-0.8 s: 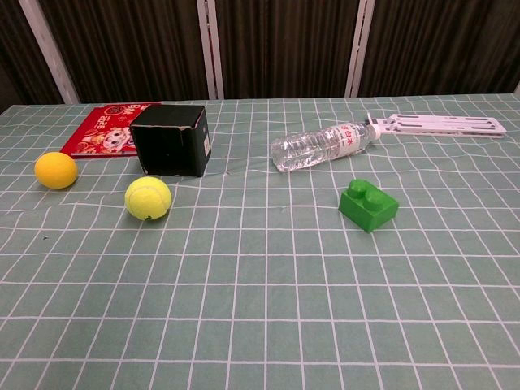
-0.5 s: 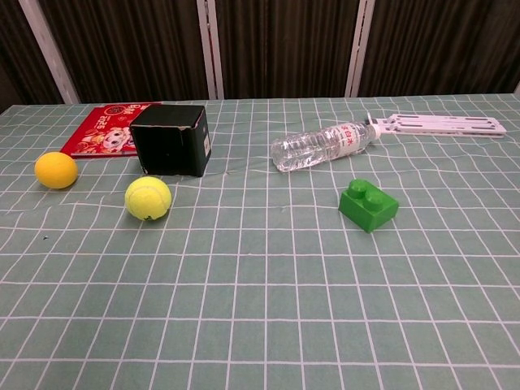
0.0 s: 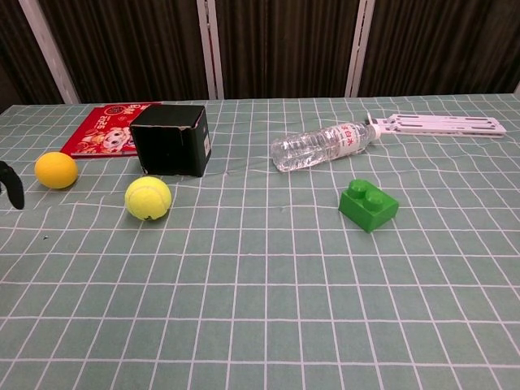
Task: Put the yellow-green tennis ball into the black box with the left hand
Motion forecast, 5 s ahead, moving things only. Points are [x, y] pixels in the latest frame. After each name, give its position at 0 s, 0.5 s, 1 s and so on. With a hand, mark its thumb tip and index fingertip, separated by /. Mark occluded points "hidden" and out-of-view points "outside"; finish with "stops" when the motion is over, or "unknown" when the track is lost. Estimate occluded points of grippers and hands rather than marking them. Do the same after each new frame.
yellow-green tennis ball: [148, 198] [148, 198] [148, 198] [151, 194] [156, 187] [164, 178] [165, 169] [162, 161] [164, 157] [167, 153] [168, 149]
left robot hand: [0, 252]/[19, 207] [105, 269]/[128, 240] [128, 261]/[146, 244] [145, 251]/[161, 240] [154, 238]/[171, 224] [159, 219]/[178, 203] [159, 204]/[179, 184] [154, 197]/[174, 171] [151, 199]/[172, 169] [156, 198]/[173, 167] [158, 202]/[173, 165]

